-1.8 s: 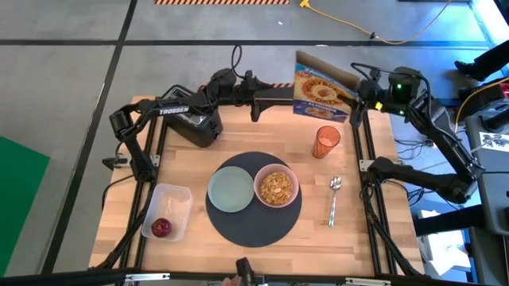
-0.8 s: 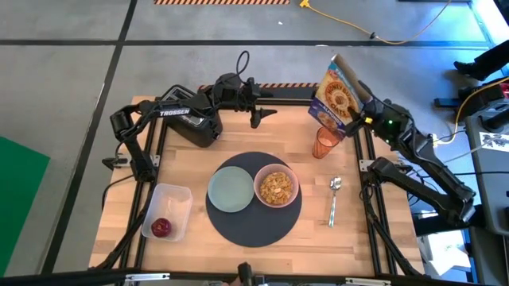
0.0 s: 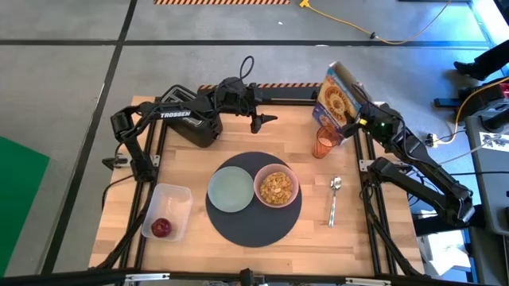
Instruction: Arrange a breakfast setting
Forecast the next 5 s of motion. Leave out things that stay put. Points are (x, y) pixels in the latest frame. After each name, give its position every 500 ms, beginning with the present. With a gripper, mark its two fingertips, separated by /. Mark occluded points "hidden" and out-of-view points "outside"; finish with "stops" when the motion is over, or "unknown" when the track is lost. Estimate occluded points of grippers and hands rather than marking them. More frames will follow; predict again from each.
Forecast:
robot's left gripper: (275, 102)/(277, 117) (275, 103)/(277, 117) (268, 101)/(270, 116) (236, 132)/(240, 148) (204, 115)/(215, 129) (187, 99)/(193, 111) (184, 98)/(185, 109) (184, 100)/(184, 110) (183, 99)/(183, 109) (184, 102)/(184, 109) (183, 104)/(183, 111)
robot's right gripper: (345, 112)/(358, 106) (345, 111)/(359, 102) (353, 102)/(366, 89) (341, 133)/(341, 117) (344, 128)/(342, 115) (325, 135)/(324, 124) (310, 136)/(312, 126) stops

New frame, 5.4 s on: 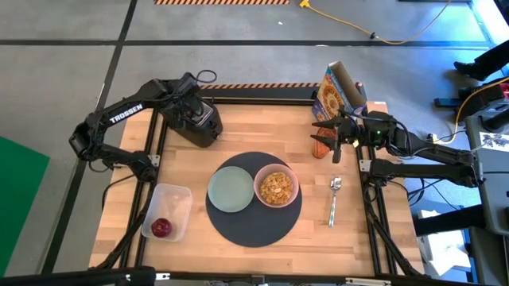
slice of toast: (182, 110) (182, 110) (184, 110) (193, 114) (204, 129) (220, 167) (224, 178) (227, 181) stops
robot's left gripper: (182, 106)/(181, 112) (182, 108)/(182, 112) (181, 108)/(181, 110) (188, 97)/(188, 99) (197, 121)/(198, 124) (223, 160)/(223, 162) (223, 173)/(223, 175) (227, 176)/(227, 177) (231, 172)/(231, 174) (233, 160)/(236, 168) (218, 165)/(222, 175)

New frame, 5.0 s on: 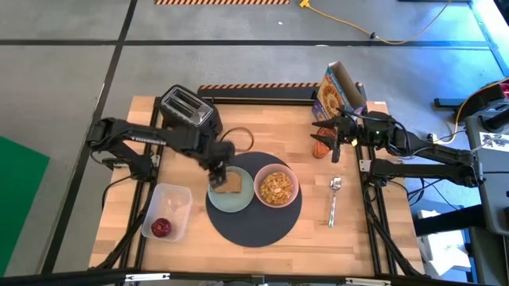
red apple: (161, 227) (161, 227) hidden hidden hidden hidden hidden hidden hidden hidden (214, 191)
robot's left gripper: (218, 165)/(222, 175) (178, 195)/(186, 206) (159, 223)/(168, 231) (155, 218)/(163, 226) (154, 223)/(161, 231) (157, 223)/(161, 229) (156, 223)/(159, 229) (158, 226)/(159, 229) (157, 226)/(157, 226) (177, 209)/(177, 209) (211, 180)/(211, 180)

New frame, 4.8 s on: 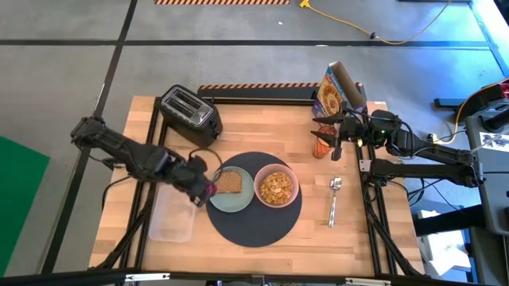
red apple: (208, 190) (224, 194) (229, 197) (231, 200) stops
robot's left gripper: (200, 190)/(200, 190) (223, 189)/(224, 189) (229, 198)/(229, 198) (227, 199)/(227, 199) (226, 195)/(229, 199) (238, 165)/(240, 170) (269, 162)/(269, 167) (270, 136)/(271, 142) (271, 127)/(272, 133) (269, 120)/(271, 125) (269, 118)/(271, 123)
robot's right gripper: (311, 131)/(313, 120) (311, 131)/(313, 120) (311, 131)/(313, 121) (311, 132)/(313, 121) (311, 132)/(313, 122) (312, 129)/(315, 120) (323, 142)/(328, 136) (322, 154)/(328, 149) (321, 164)/(327, 159) (319, 174)/(325, 170) (329, 179)/(337, 177)

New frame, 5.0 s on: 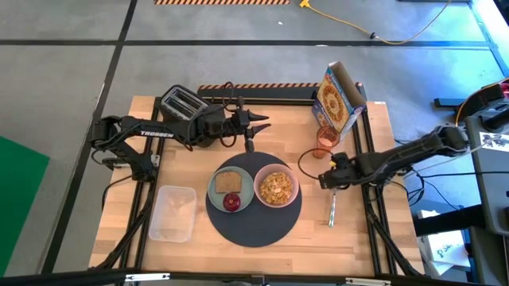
metal spoon: (334, 200) (334, 200) (333, 201) (318, 208) (306, 217) (303, 212) (308, 200) (299, 190) (292, 187) stops
pink bowl of cereal: (276, 186) (276, 186) (276, 186) (276, 186) (276, 186) (276, 186) (276, 186) (271, 186) (267, 189) stops
robot's left gripper: (269, 118)/(271, 123) (244, 107)/(246, 112) (239, 109)/(242, 114) (238, 107)/(241, 112) (236, 106)/(239, 111) (236, 107)/(239, 112) stops
robot's right gripper: (329, 179)/(337, 177) (328, 203)/(336, 200) (332, 204)/(334, 204) (312, 204)/(313, 203) (310, 223)/(310, 223) (296, 207)/(296, 206) (309, 197)/(309, 197) (296, 196)/(297, 195) (291, 185)/(293, 185) (293, 188)/(294, 188) (288, 190)/(296, 188)

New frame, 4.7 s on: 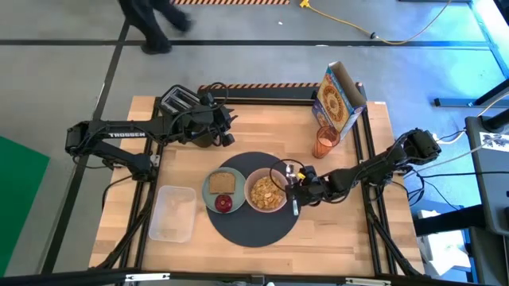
slice of toast: (222, 183) (221, 183) (221, 183) (214, 182) (212, 181) (212, 181) (213, 181) (224, 193) stops
red apple: (224, 203) (223, 203) (223, 203) (220, 200) (220, 199) (220, 199) (220, 199) (227, 214) stops
pink bowl of cereal: (266, 190) (266, 191) (266, 191) (260, 181) (255, 169) stops
pale green plate: (224, 190) (224, 190) (224, 190) (219, 188) (217, 188) (217, 188) (217, 188) (227, 201) stops
robot's left gripper: (235, 110)/(237, 115) (234, 110)/(237, 115) (234, 110)/(237, 115) (233, 111)/(236, 116) (228, 118)/(231, 122) (201, 149)/(204, 153) (194, 171)/(197, 174) (208, 182)/(211, 186) (217, 181)/(219, 184) (235, 162)/(237, 166) (244, 145)/(246, 150)
robot's right gripper: (290, 189)/(294, 188) (288, 202)/(295, 196) (281, 212)/(284, 208) (276, 196)/(278, 193) (274, 180)/(276, 177) (279, 183)/(281, 180) (288, 175)/(290, 171) (292, 164)/(294, 160) (305, 151)/(309, 145) (321, 145)/(328, 136) (323, 149)/(328, 141)

